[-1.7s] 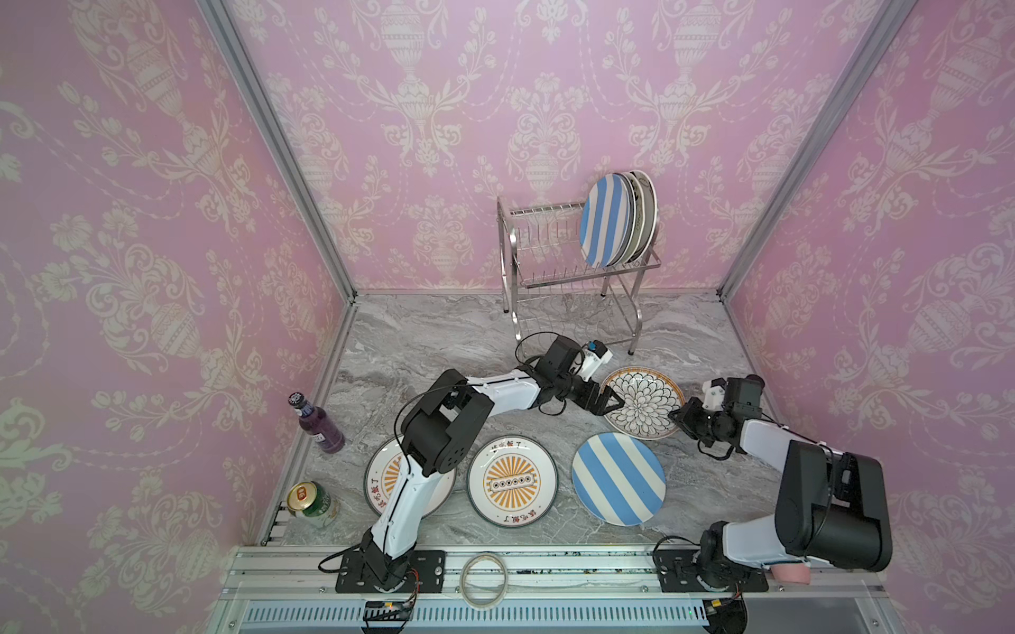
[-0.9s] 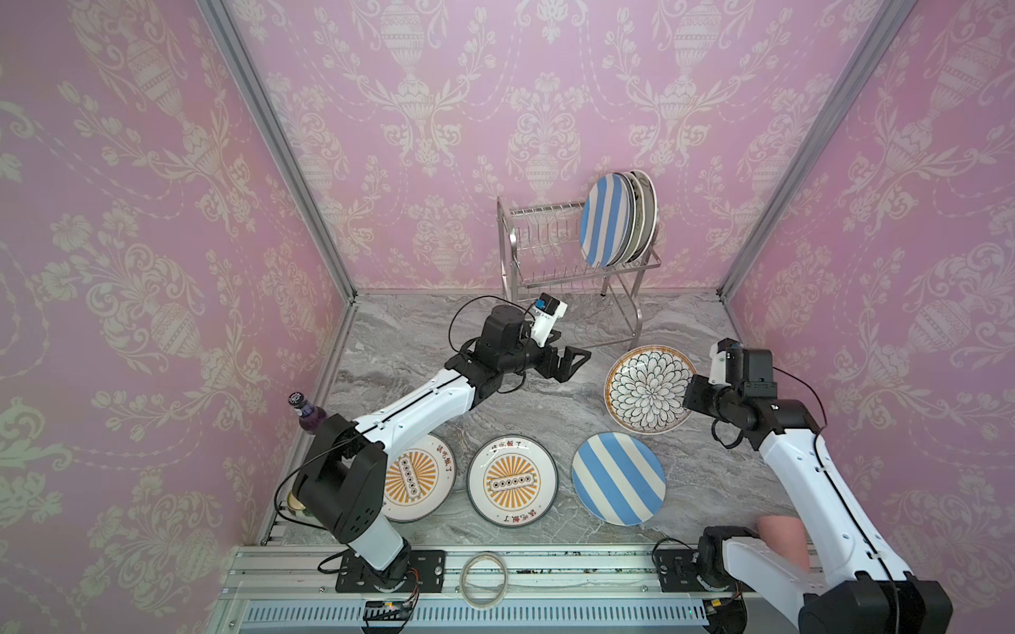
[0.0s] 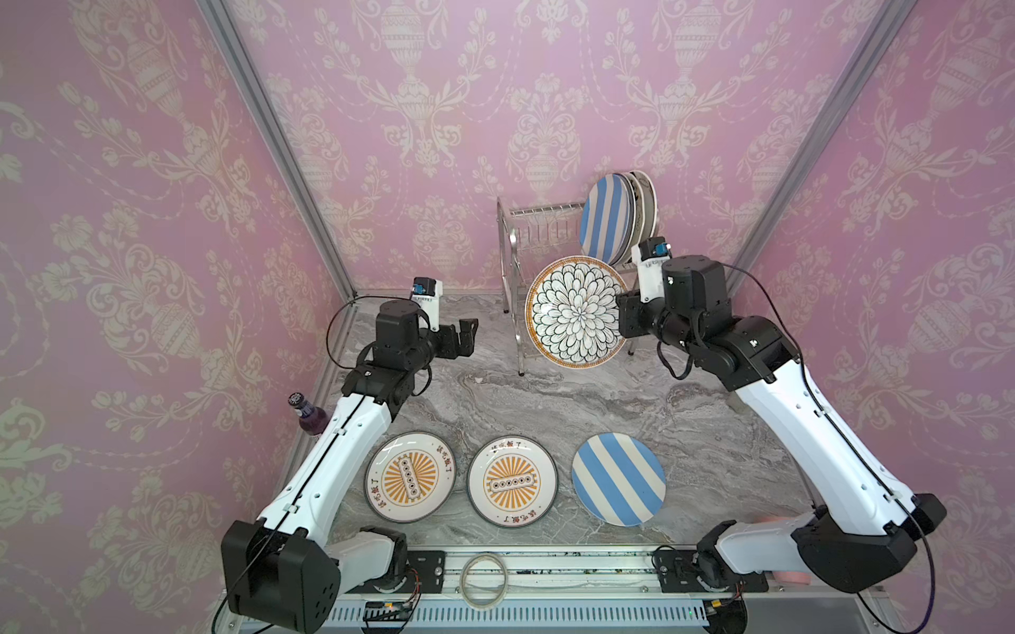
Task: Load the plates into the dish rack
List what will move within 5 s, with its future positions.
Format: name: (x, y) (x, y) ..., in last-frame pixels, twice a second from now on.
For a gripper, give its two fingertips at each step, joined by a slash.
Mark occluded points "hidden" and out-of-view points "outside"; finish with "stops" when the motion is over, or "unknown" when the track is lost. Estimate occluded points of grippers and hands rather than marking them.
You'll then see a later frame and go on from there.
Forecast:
floral plate with orange rim: (577, 312) (589, 251) (583, 210) (582, 205) (589, 213) stops
robot's left gripper: (436, 319)/(477, 323) (454, 344)/(489, 343) (463, 344)/(495, 343) (466, 345)/(498, 344) (465, 343)/(497, 344) (461, 344)/(494, 344) (460, 343)/(492, 344) (459, 344)/(491, 345) (455, 346)/(489, 347) (462, 349)/(496, 351) (503, 368)/(536, 379)
robot's right gripper: (618, 296)/(621, 296) (628, 227)/(632, 227) (621, 196)/(624, 196) (605, 189)/(608, 189) (607, 195)/(610, 195) (611, 200)/(614, 200) (608, 206)/(610, 205) (601, 203)/(618, 200) (586, 206)/(621, 198) (689, 296)/(739, 296) (671, 417)/(711, 423)

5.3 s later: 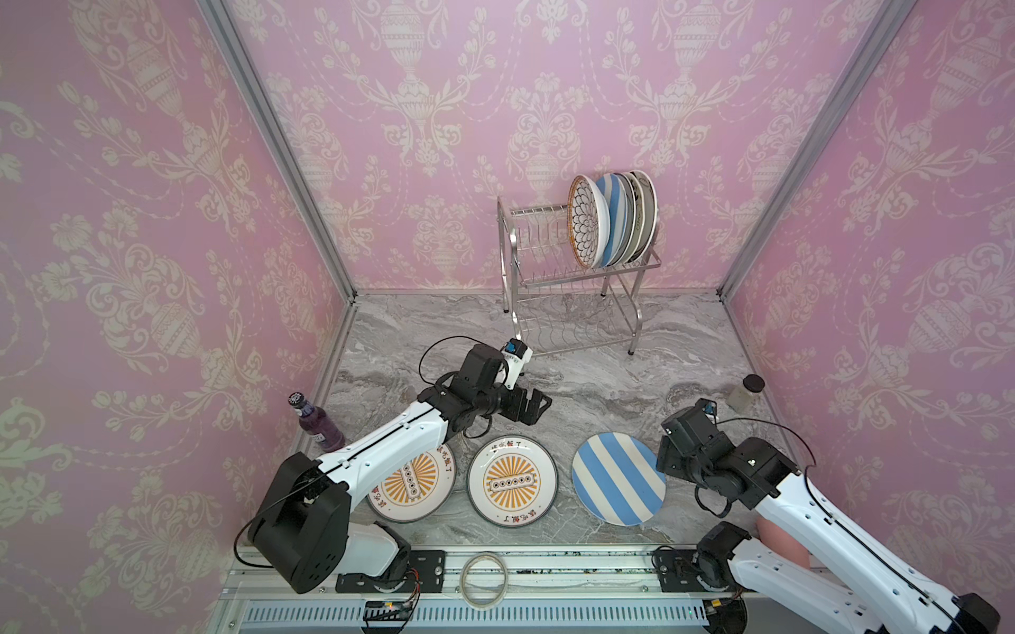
blue and white striped plate: (619, 479) (619, 479) (619, 479) (619, 479) (611, 474) (600, 466) (598, 464) (598, 464) (594, 461) (595, 457) (599, 454)
robot's left gripper: (517, 388)/(550, 402) (535, 417)/(565, 433) (541, 417)/(570, 435) (541, 417)/(570, 435) (544, 417)/(572, 435) (557, 423)/(585, 441) (552, 424)/(582, 443) (553, 430)/(582, 447) (561, 431)/(590, 449) (566, 423)/(595, 440) (571, 421)/(599, 439)
robot's right gripper: (663, 453)/(701, 463) (651, 486)/(682, 502) (642, 490)/(673, 505) (647, 485)/(676, 504) (638, 483)/(666, 501) (622, 463)/(645, 482) (619, 461)/(640, 479) (618, 461)/(638, 478) (615, 456)/(634, 473) (623, 457)/(635, 468) (623, 455)/(629, 462)

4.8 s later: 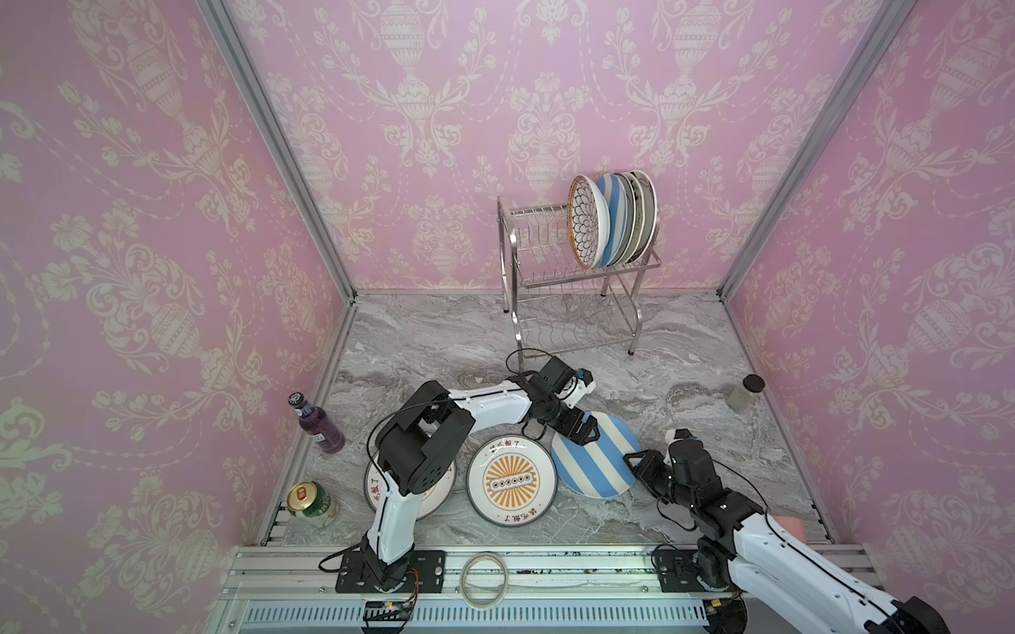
blue and white striped plate: (598, 455) (600, 451) (603, 438) (587, 383) (570, 327) (566, 253) (566, 205) (569, 213) (577, 216) stops
robot's left gripper: (569, 421)/(598, 438) (572, 422)/(601, 439) (576, 404)/(605, 422) (535, 350)/(568, 364) (475, 335)/(513, 345) (457, 342)/(495, 348) (455, 350)/(492, 357) stops
robot's right gripper: (624, 458)/(632, 466) (625, 451)/(629, 456) (629, 436)/(630, 437) (638, 383)/(639, 383) (598, 317)/(600, 317) (595, 239)/(597, 239) (582, 201)/(584, 201) (582, 201)/(584, 200) (584, 205)/(586, 204) stops

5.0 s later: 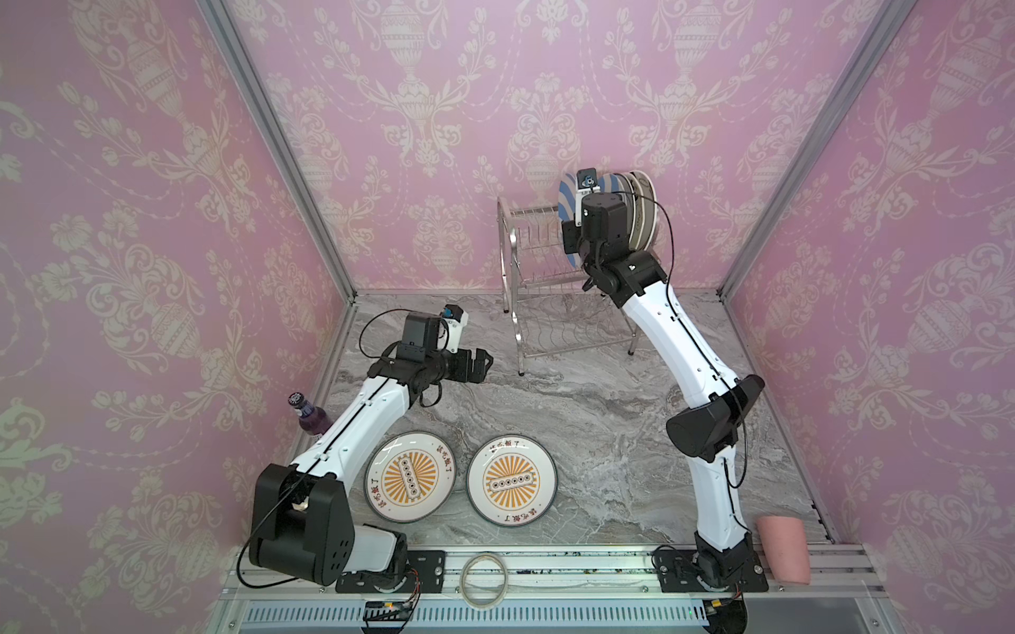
robot's left gripper: (456, 356)/(491, 361) (456, 355)/(491, 361) (455, 353)/(491, 359) (452, 351)/(488, 357) (451, 367)/(488, 367) (451, 404)/(490, 403) (449, 424)/(488, 420) (457, 446)/(495, 442) (467, 448)/(503, 444) (475, 453)/(510, 452) (479, 452)/(514, 451)
robot's right gripper: (583, 212)/(586, 212) (573, 216)/(589, 213) (570, 225)/(598, 218) (599, 262)/(635, 252) (612, 382)/(641, 374) (587, 459)/(609, 450) (566, 484)/(582, 479) (554, 487)/(567, 485) (544, 480)/(555, 480) (539, 475)/(548, 476) (539, 475)/(545, 476)

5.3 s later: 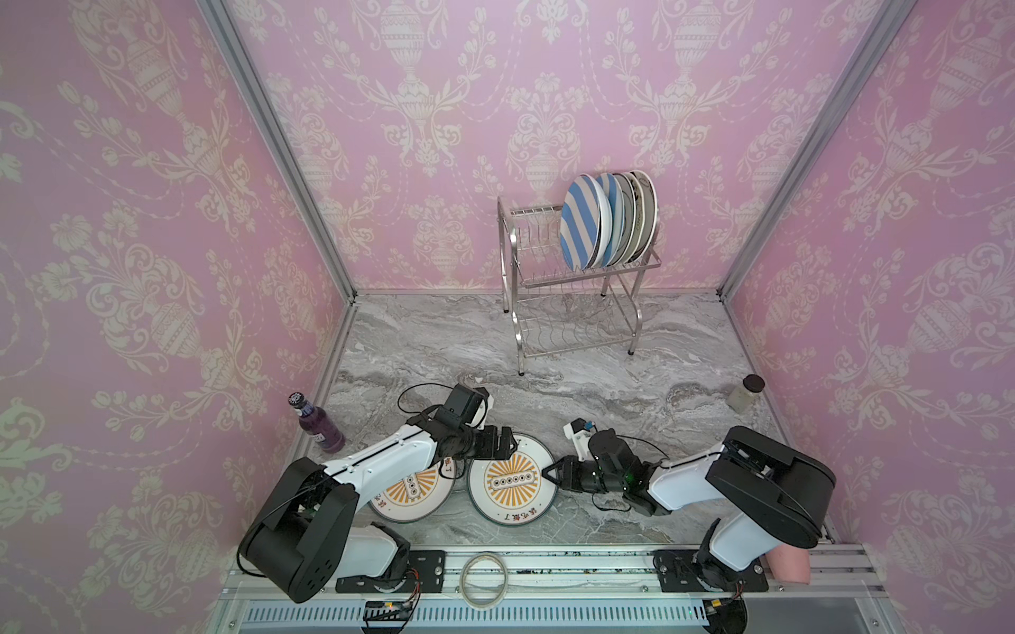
white plate with orange sunburst: (512, 479) (528, 463) (553, 417) (565, 339) (569, 252) (571, 208) (561, 217) (568, 216) (567, 218) stops
robot's left gripper: (481, 449)/(516, 448) (487, 420)/(522, 423) (466, 374)/(505, 378) (455, 359)/(494, 360) (458, 355)/(496, 357) (471, 355)/(506, 358) (471, 358)/(506, 360) (472, 360)/(506, 362) (470, 360)/(504, 362) (465, 360)/(500, 361) (461, 362)/(497, 363)
robot's right gripper: (542, 473)/(546, 474) (554, 458)/(555, 458) (586, 412)/(588, 411) (596, 327)/(599, 326) (600, 248)/(602, 247) (600, 205)/(602, 205) (585, 210)/(587, 210) (592, 209)/(594, 209) (587, 212)/(590, 212) stops

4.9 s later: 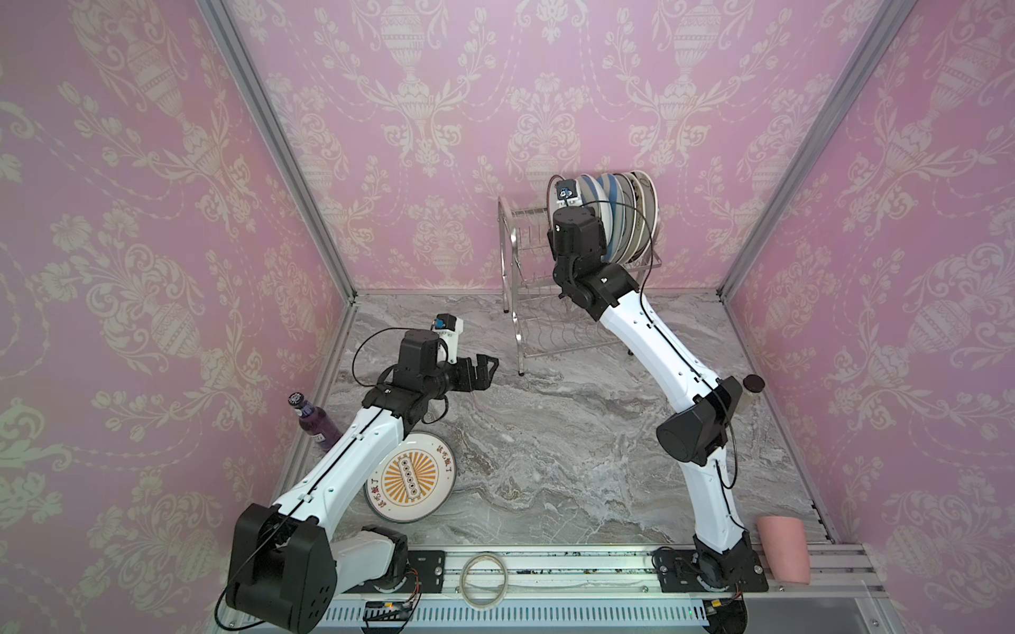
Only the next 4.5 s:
robot's left gripper: (462, 362)/(497, 362) (462, 363)/(497, 364) (456, 366)/(491, 366) (439, 371)/(476, 367) (415, 372)/(455, 365) (392, 389)/(433, 376) (390, 403)/(427, 384) stops
robot's right gripper: (584, 217)/(586, 217) (579, 216)/(587, 215) (567, 221)/(589, 216) (574, 211)/(610, 205) (577, 262)/(615, 249) (496, 414)/(515, 399) (451, 457)/(467, 444) (442, 465)/(455, 455) (440, 462)/(449, 456) (443, 456)/(447, 454)

